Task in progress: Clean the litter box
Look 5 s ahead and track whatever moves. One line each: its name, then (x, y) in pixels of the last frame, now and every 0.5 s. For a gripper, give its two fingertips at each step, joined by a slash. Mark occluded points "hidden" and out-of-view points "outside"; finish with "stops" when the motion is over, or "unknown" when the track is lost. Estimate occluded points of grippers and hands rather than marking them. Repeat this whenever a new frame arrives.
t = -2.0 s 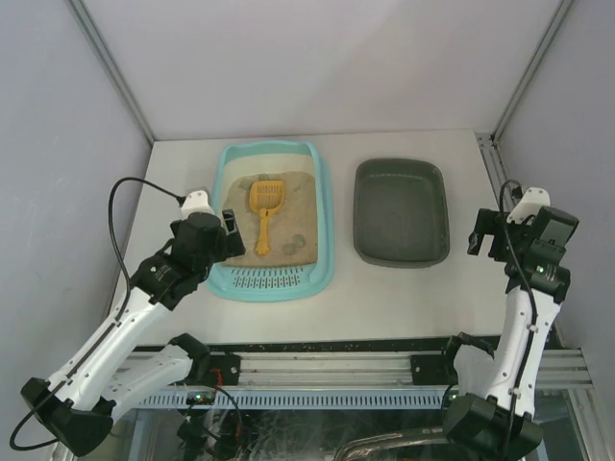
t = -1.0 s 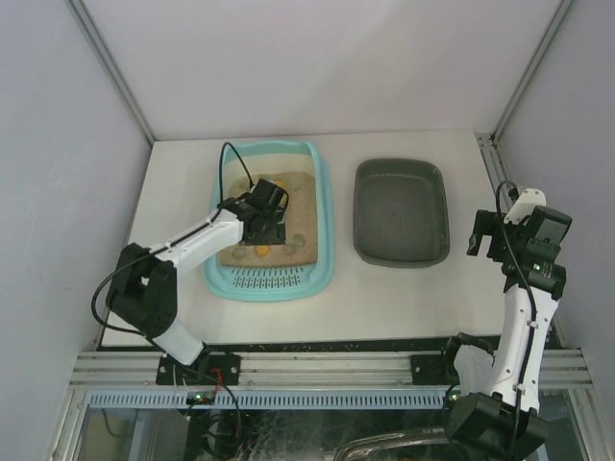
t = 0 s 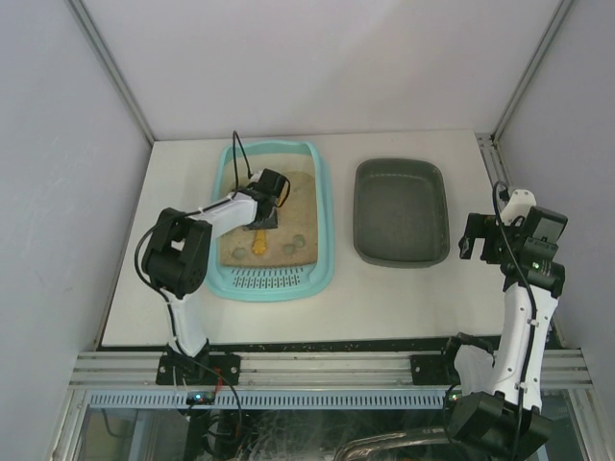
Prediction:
yellow slotted litter scoop: (265, 206) (265, 205) (269, 197) (275, 212) (276, 219) (274, 218) (278, 213) (293, 205) stops
robot's left gripper: (252, 227)/(267, 226) (261, 230)/(263, 230) (258, 216)/(261, 216) (256, 235)/(261, 236) (257, 247)/(261, 249) (254, 243)/(258, 244) (253, 251)/(283, 260) (276, 255)/(293, 259) (277, 247)/(285, 248) (278, 248)/(286, 249) (284, 255)/(285, 255)
robot's right gripper: (462, 242)/(499, 244) (462, 243)/(500, 245) (416, 228)/(446, 212) (339, 179)/(356, 171) (288, 189)/(301, 177) (276, 211)/(286, 201) (282, 210)/(282, 209) (303, 193)/(303, 193) (301, 195)/(301, 195) stops

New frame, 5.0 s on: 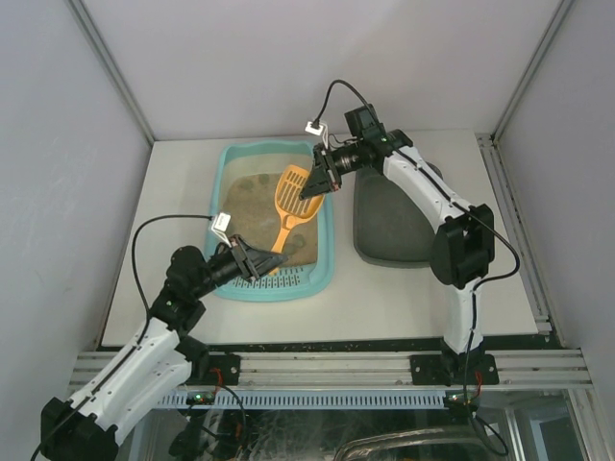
yellow slotted litter scoop: (296, 205) (282, 188) (262, 180) (270, 195) (284, 187) (287, 189) (294, 194) (294, 193) (296, 192) (303, 194) (299, 198)
robot's left gripper: (284, 255)/(286, 256) (274, 237)/(277, 237) (258, 224)/(263, 224) (263, 226)/(268, 226) (278, 216)/(282, 216) (278, 222)/(283, 223) (290, 229)/(294, 229) (288, 226)/(291, 225) (288, 229)/(292, 229) (304, 230)/(307, 229) (297, 236)/(300, 235)
robot's right gripper: (299, 197)/(299, 197) (301, 201)/(308, 188) (364, 157)/(385, 144) (340, 168)/(362, 164) (326, 162)/(348, 158) (324, 178)/(346, 178) (322, 179)/(343, 182) (322, 181)/(342, 186) (322, 182)/(341, 186) (320, 182)/(337, 186) (311, 185)/(327, 189)

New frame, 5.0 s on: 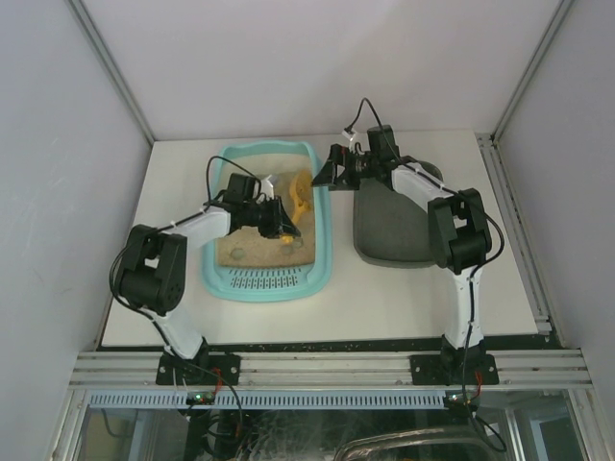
yellow slotted litter scoop: (300, 199) (293, 191) (275, 205) (287, 199) (298, 201) (302, 202) (304, 197) (301, 187) (300, 187) (292, 197) (290, 207)
robot's left gripper: (297, 236)/(300, 234) (290, 232)/(293, 231) (272, 246)/(276, 245) (281, 238)/(285, 238) (297, 240)/(300, 239) (306, 239)/(309, 238) (308, 236)/(311, 235) (306, 227)/(308, 226) (302, 230)/(304, 229) (292, 241)/(295, 240) (285, 252)/(289, 252)

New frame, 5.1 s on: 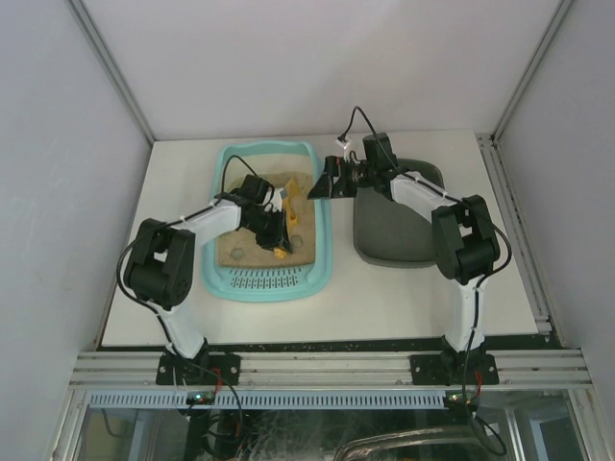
yellow slotted litter scoop: (290, 209) (298, 213) (304, 210) (308, 205) (305, 201) (301, 204) (296, 210) (285, 208) (273, 205) (261, 206) (251, 206)
grey-green litter clump: hidden hidden hidden hidden hidden hidden hidden (295, 206) (281, 205) (264, 207) (248, 208)
robot's left gripper: (288, 253)/(292, 252) (298, 256)/(301, 255) (306, 253)/(309, 252) (316, 245)/(319, 244) (314, 246)/(316, 245) (309, 247)/(311, 246) (297, 259)/(300, 258) (290, 261)/(293, 260) (285, 255)/(287, 254) (282, 253)/(282, 251) (282, 251)/(281, 250)
robot's right gripper: (308, 197)/(324, 197) (308, 198)/(324, 198) (307, 200)/(323, 198) (307, 200)/(323, 198) (307, 200)/(323, 198) (307, 200)/(323, 198) (307, 200)/(323, 198) (309, 207)/(326, 201) (329, 197)/(346, 186) (351, 219)/(368, 210) (379, 245)/(401, 234)

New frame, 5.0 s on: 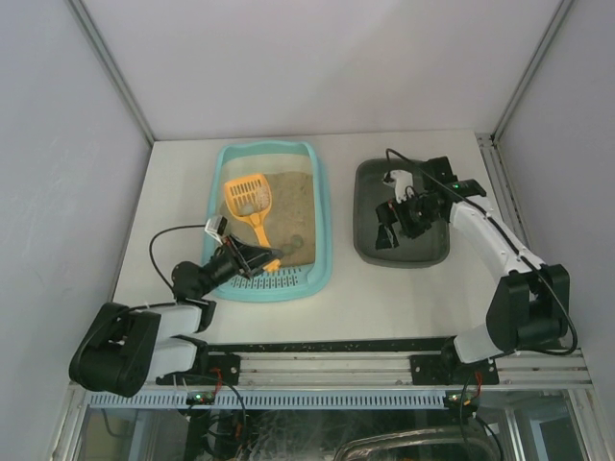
yellow slotted litter scoop: (250, 206) (264, 206) (269, 207) (265, 203) (287, 192) (331, 171) (369, 222) (383, 220) (386, 221) (297, 151) (265, 180)
grey-green litter clump: (247, 208) (263, 206) (276, 209) (277, 201) (299, 192) (339, 175) hidden hidden (406, 220) (418, 203) (416, 206)
robot's left gripper: (282, 251)/(281, 250) (292, 251)/(292, 250) (295, 254)/(296, 253) (289, 243)/(289, 242) (296, 248)/(295, 246) (332, 227)/(335, 228) (350, 267)/(354, 269) (352, 256)/(355, 259) (348, 254)/(351, 258) (301, 200)/(306, 201) (261, 235)/(266, 236)
robot's right gripper: (378, 246)/(400, 235) (391, 237)/(414, 230) (390, 237)/(413, 230) (390, 237)/(413, 231) (392, 237)/(415, 230) (411, 239)/(438, 228) (440, 238)/(472, 235) (439, 239)/(472, 236) (441, 239)/(474, 235) (442, 237)/(476, 234) (389, 210)/(416, 193)

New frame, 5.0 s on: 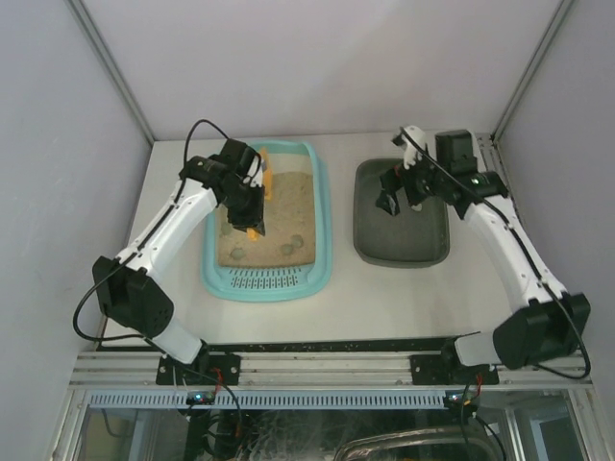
yellow slotted litter scoop: (263, 183) (259, 212) (267, 236) (283, 244) (288, 242) (297, 230) (301, 240) (301, 242) (309, 244) (310, 235) (306, 227)
grey-green litter clump: (286, 250) (286, 250) (288, 250) (294, 252) (299, 249) hidden hidden hidden hidden hidden hidden
robot's left gripper: (259, 233)/(264, 233) (258, 245)/(263, 244) (267, 272)/(272, 271) (285, 281)/(289, 279) (289, 281)/(293, 278) (299, 264)/(302, 262) (303, 275)/(307, 274) (299, 283)/(303, 281) (309, 280)/(313, 278) (318, 276)/(321, 275) (312, 267)/(314, 265)
robot's right gripper: (376, 203)/(401, 185) (328, 221)/(347, 203) (323, 219)/(341, 201) (320, 222)/(338, 203) (322, 220)/(342, 204) (323, 223)/(343, 207) (321, 226)/(342, 210) (319, 228)/(339, 211) (316, 232)/(336, 215) (315, 238)/(334, 223) (315, 238)/(334, 223)

